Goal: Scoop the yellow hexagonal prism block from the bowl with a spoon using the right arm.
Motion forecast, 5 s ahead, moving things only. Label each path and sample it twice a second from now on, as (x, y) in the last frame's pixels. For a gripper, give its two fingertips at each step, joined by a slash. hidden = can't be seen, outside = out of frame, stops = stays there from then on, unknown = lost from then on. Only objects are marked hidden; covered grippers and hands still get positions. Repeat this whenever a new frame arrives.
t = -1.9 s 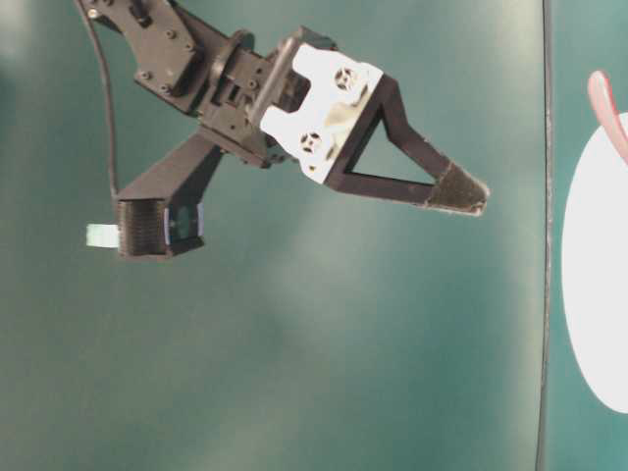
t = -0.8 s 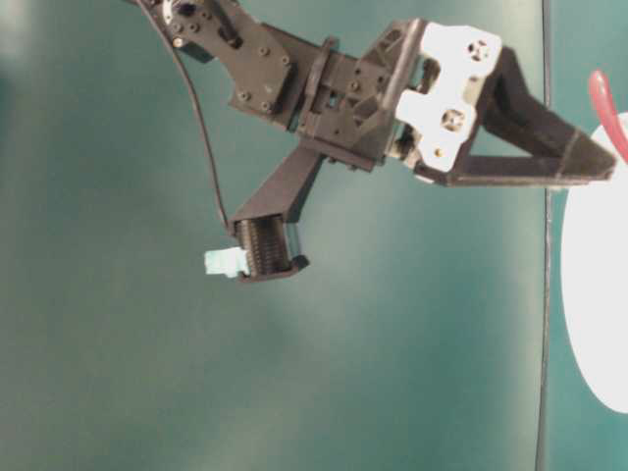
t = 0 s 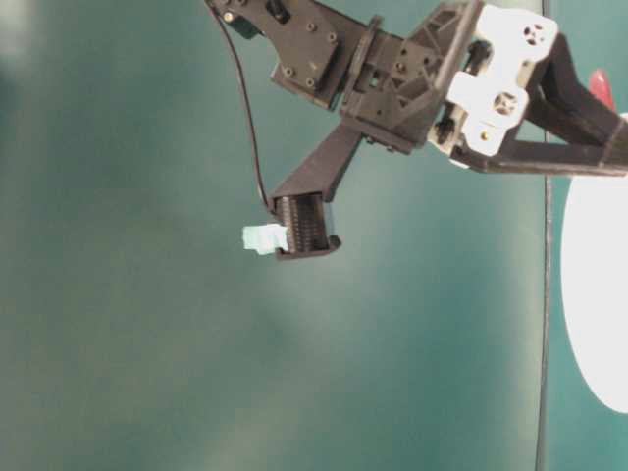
red plastic spoon: (610, 116) (611, 116) (603, 139) (564, 166) (540, 184) hidden hidden hidden hidden hidden hidden
robot's right gripper: outside/(612, 179) outside/(626, 180) outside/(619, 193) (523, 182)/(505, 187) (524, 74)/(514, 95) outside outside outside outside outside outside/(456, 39)

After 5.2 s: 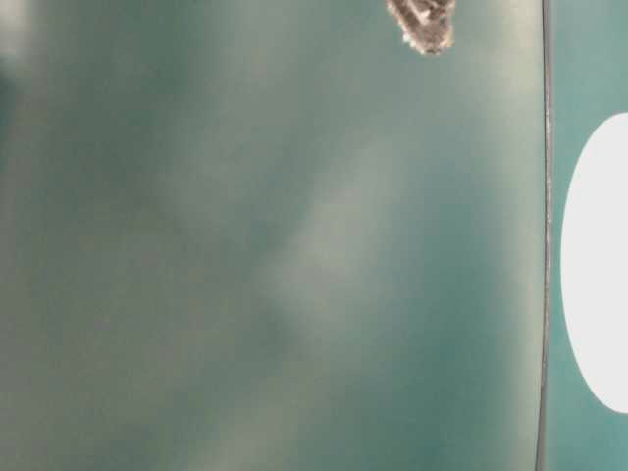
robot's right gripper: outside/(429, 48) outside/(546, 16) outside outside outside outside outside outside outside outside (450, 62)/(456, 73)

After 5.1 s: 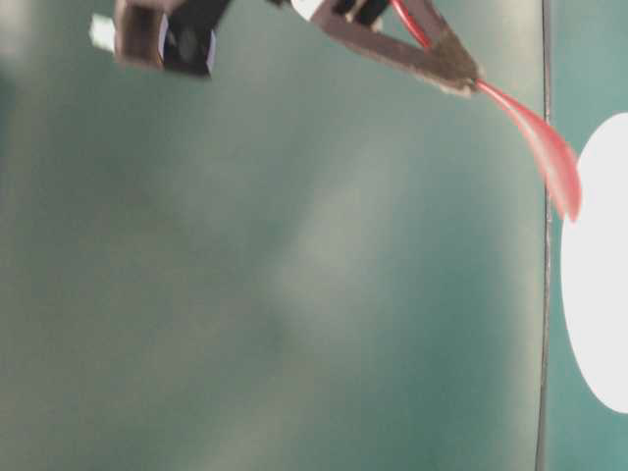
red plastic spoon: (521, 120) (545, 128) (569, 137) (592, 153) (614, 175) (616, 222) (609, 262) (576, 250) (523, 192) (580, 133) (614, 157)
robot's right gripper: (463, 81)/(468, 88) (509, 142)/(511, 140) (534, 139)/(528, 126) (567, 142)/(556, 131) (599, 182)/(584, 167) (591, 236)/(577, 216) (575, 267)/(562, 245) (537, 270)/(529, 249) (466, 183)/(467, 170) (551, 134)/(542, 122) (596, 172)/(581, 156)

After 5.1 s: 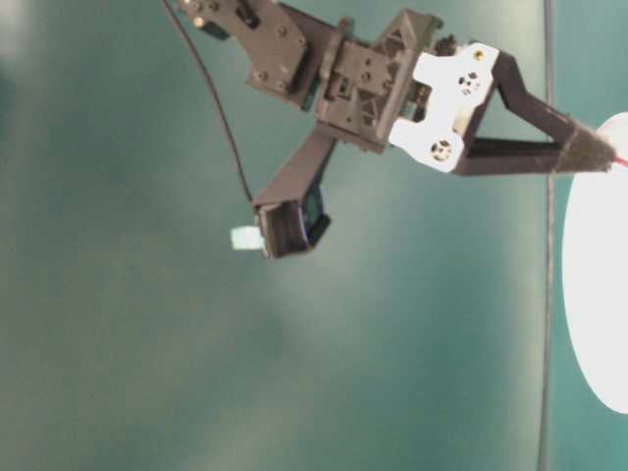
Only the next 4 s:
red plastic spoon: (621, 162) (606, 239) (591, 265) (583, 276) (567, 278) (543, 276) (434, 264) (350, 250) (328, 239)
yellow hexagonal prism block: hidden hidden hidden hidden (611, 372) (585, 371) (447, 351) (347, 327) (324, 310)
robot's right gripper: (606, 179)/(590, 162) (581, 242)/(567, 221) (553, 276)/(542, 253) (547, 285)/(537, 261) (519, 285)/(514, 263) (503, 272)/(500, 253) (426, 244)/(433, 233) (300, 177)/(319, 183) (296, 177)/(310, 184)

